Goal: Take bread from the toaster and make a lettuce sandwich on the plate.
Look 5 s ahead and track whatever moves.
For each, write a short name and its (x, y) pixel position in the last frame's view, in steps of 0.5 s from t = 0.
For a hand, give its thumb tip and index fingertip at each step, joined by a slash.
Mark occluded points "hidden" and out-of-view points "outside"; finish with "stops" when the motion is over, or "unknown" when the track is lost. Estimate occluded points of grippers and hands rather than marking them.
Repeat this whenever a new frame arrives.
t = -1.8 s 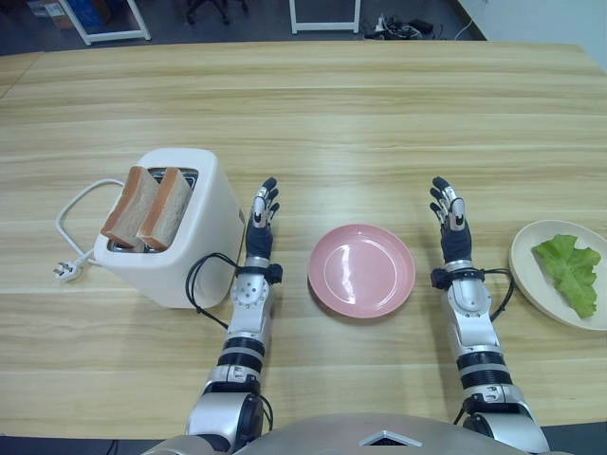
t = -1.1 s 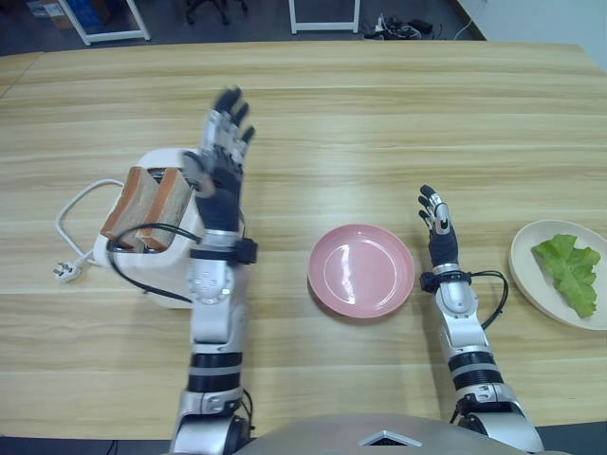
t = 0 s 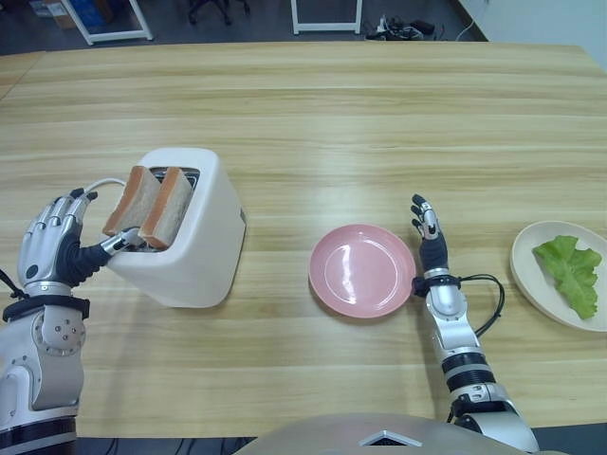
slice of white bread: (136, 214) (79, 164) (211, 130) (358, 268) (360, 276) stops
green lettuce leaf: (571, 271) (571, 271) (571, 271) (571, 271) (571, 271) (571, 271) (582, 261) (448, 251) (367, 250) (366, 262) (368, 267)
cream plate: (571, 275) (571, 275) (571, 275) (571, 275) (571, 275) (571, 275) (588, 273) stops
left robot hand: (141, 234)/(96, 194) (52, 171)/(28, 159) (140, 143)/(123, 129) (340, 254)/(331, 242) (338, 265)/(323, 204) (308, 263)/(295, 207) (305, 264)/(292, 210) (307, 265)/(295, 216) (309, 266)/(296, 221) (311, 268)/(297, 221) (250, 230)/(187, 137)
right robot hand: (429, 213)/(414, 195) (428, 217)/(414, 202) (426, 216)/(413, 203) (473, 202)/(452, 179) (500, 199)/(520, 147) (549, 246)/(605, 226) (578, 275)/(600, 237) (453, 256)/(458, 213) (377, 254)/(370, 208) (379, 278)/(369, 228) (448, 238)/(427, 187)

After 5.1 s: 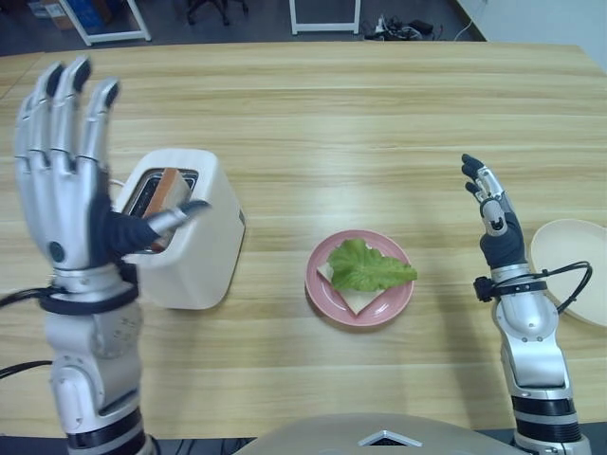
slice of white bread: (359, 277) (359, 277) (359, 277) (359, 277) (359, 277) (359, 277) (357, 275) (348, 278) (349, 282) (351, 285) (349, 266)
slice of white bread: (166, 217) (160, 208) (105, 117) (261, 189) (365, 244) (364, 254) (360, 255) (347, 266) (345, 271) (351, 268) (348, 250)
green lettuce leaf: (368, 267) (368, 267) (368, 267) (368, 267) (368, 267) (368, 268) (366, 268) (355, 272) (355, 275) (359, 276) (355, 257)
pink plate: (359, 278) (359, 278) (359, 278) (359, 278) (359, 278) (359, 278) (356, 276) (344, 277) (347, 281) (351, 284) (348, 266)
left robot hand: (208, 205)/(114, 82) (166, 226)/(120, 197) (100, 155)/(60, 141) (245, 198)/(220, 185) (343, 231)/(329, 220) (344, 243)/(331, 232) (339, 249)/(326, 236) (342, 265)/(315, 247) (319, 239)/(290, 195) (289, 263)/(284, 244) (290, 273)/(289, 258)
right robot hand: (490, 204)/(464, 156) (483, 208)/(452, 168) (474, 214)/(447, 178) (482, 211)/(458, 182) (485, 211)/(463, 186) (431, 242)/(426, 198) (365, 312)/(362, 251) (343, 329)/(336, 269) (346, 332)/(338, 273) (400, 287)/(394, 244) (397, 285)/(394, 255)

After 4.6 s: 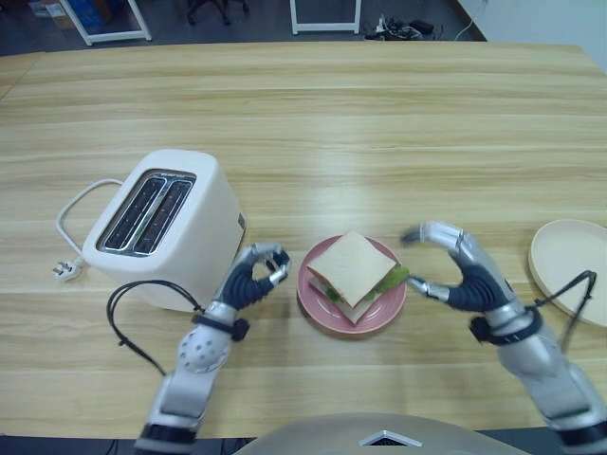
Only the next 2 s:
slice of white bread: (352, 285) (349, 264) (345, 242) (345, 228) (345, 214)
slice of white bread: (352, 267) (347, 247) (342, 227) (341, 213) (340, 199)
green lettuce leaf: (359, 276) (355, 255) (350, 233) (349, 219) (348, 206)
pink plate: (352, 284) (348, 264) (343, 243) (343, 229) (342, 215)
left robot hand: (285, 267)/(284, 253) (291, 274)/(290, 259) (297, 282)/(297, 264) (277, 242)/(280, 222) (257, 203)/(263, 180)
right robot hand: (409, 280)/(403, 239) (395, 286)/(392, 258) (382, 293)/(381, 277) (416, 249)/(406, 232) (451, 206)/(432, 188)

